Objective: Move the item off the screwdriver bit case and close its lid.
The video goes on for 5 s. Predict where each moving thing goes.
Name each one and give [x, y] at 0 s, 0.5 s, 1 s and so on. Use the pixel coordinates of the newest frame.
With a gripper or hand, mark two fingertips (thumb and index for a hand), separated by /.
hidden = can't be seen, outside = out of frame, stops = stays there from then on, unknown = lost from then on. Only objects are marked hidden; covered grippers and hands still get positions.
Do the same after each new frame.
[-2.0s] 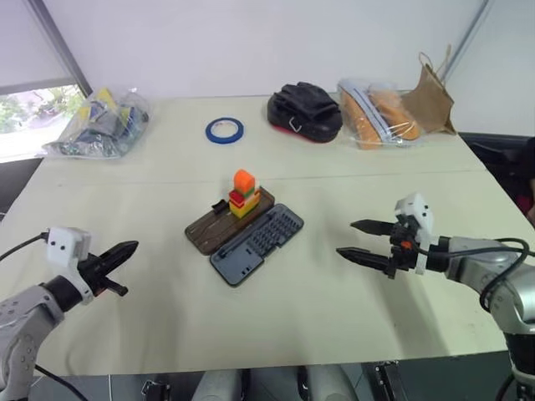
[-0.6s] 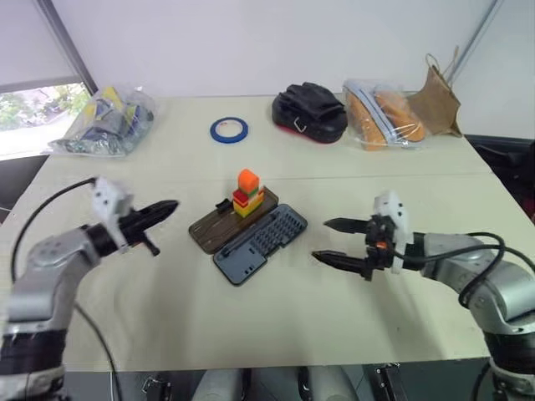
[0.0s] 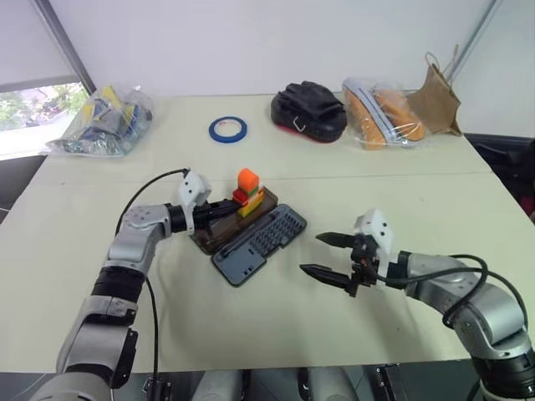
colorful toy block stack: [248, 194] [248, 194] [248, 194] [235, 168] [200, 145] [157, 165] [114, 184] [98, 190] [104, 187] [104, 187] [110, 184]
screwdriver bit case: [247, 235] [247, 235] [247, 235] [245, 234] [243, 233] [243, 233] [243, 233] [243, 234] [247, 233] [250, 235] [262, 241]
left gripper: [240, 202]/[241, 205] [218, 195]/[232, 220] [237, 186]/[254, 211] [229, 173]/[242, 183] [193, 151]/[209, 158] [142, 164]/[167, 170] [91, 176]/[124, 181] [93, 203]/[129, 210] [167, 216]/[190, 232] [205, 205]/[219, 221] [226, 206]/[232, 213]
right gripper: [315, 236]/[299, 267] [314, 231]/[298, 260] [313, 233]/[297, 261] [313, 234]/[296, 263] [310, 234]/[292, 262] [304, 231]/[287, 259] [298, 229]/[281, 257] [298, 222]/[283, 251] [296, 212]/[282, 245] [301, 216]/[286, 253] [315, 227]/[301, 262]

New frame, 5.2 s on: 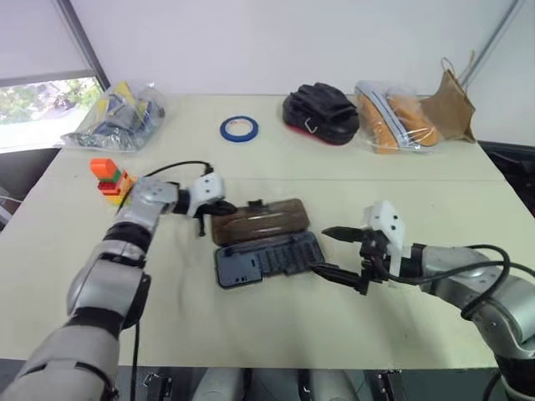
colorful toy block stack: [113, 183] [111, 183] [107, 185] [100, 188] [94, 191] [98, 193] [94, 201] [90, 205] [90, 205] [91, 202] [93, 197]
screwdriver bit case: [267, 243] [284, 248] [286, 249] [282, 249] [279, 249] [280, 249] [274, 253] [269, 255] [268, 252] [266, 249] [264, 246]
left gripper: [235, 207]/[237, 211] [257, 199]/[260, 215] [254, 207]/[257, 224] [242, 227]/[243, 233] [245, 263]/[245, 266] [249, 279]/[249, 282] [249, 278]/[249, 282] [249, 275]/[249, 278] [251, 274]/[251, 277] [244, 258]/[244, 261] [231, 232]/[233, 236]
right gripper: [321, 231]/[308, 266] [337, 239]/[324, 273] [337, 224]/[322, 255] [330, 199]/[311, 226] [320, 196]/[300, 219] [310, 202]/[296, 219] [301, 211]/[295, 220] [297, 216]/[295, 220] [296, 211]/[295, 214] [297, 205]/[296, 209] [297, 203]/[296, 206]
human hand: outside outside outside outside [518, 205]/[529, 222] [495, 179]/[502, 192] [473, 168]/[484, 183] [469, 171]/[482, 190] [473, 174]/[486, 194] [480, 176]/[493, 197] [486, 176]/[499, 197]

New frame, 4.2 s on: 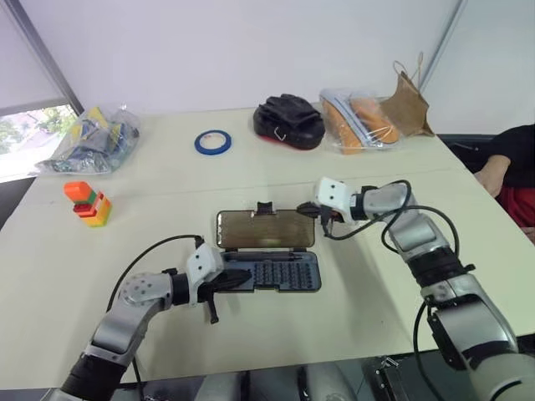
colorful toy block stack: [90, 205] [92, 200] [94, 195] [94, 192] [93, 193] [94, 191] [95, 190] [95, 190] [95, 191] [97, 191] [102, 188]
screwdriver bit case: [267, 251] [265, 248] [263, 245] [261, 247] [264, 261] [268, 269] [268, 269] [269, 267] [267, 267] [267, 267] [271, 263]
left gripper: [252, 273]/[252, 277] [239, 247]/[240, 251] [226, 222]/[228, 226] [226, 213]/[227, 217] [242, 236]/[242, 239] [236, 206]/[236, 208] [254, 204]/[254, 207] [271, 234]/[270, 237] [269, 244]/[268, 247] [266, 234]/[266, 237] [265, 194]/[265, 196]
right gripper: [297, 207]/[296, 211] [297, 204]/[296, 208] [297, 201]/[296, 205] [299, 190]/[295, 212] [327, 150]/[315, 177] [305, 190]/[294, 217] [273, 269]/[269, 285] [264, 289]/[263, 295] [259, 284]/[258, 290] [264, 284]/[263, 288] [288, 288]/[288, 292]
human hand: [476, 175]/[489, 196] [482, 176]/[495, 197] [489, 176]/[502, 198] [493, 176]/[507, 198] [496, 173]/[507, 190] [497, 175]/[509, 194] [496, 176]/[510, 199] [496, 175]/[510, 198] [492, 176]/[506, 198] [490, 178]/[505, 200] [496, 181]/[510, 203]

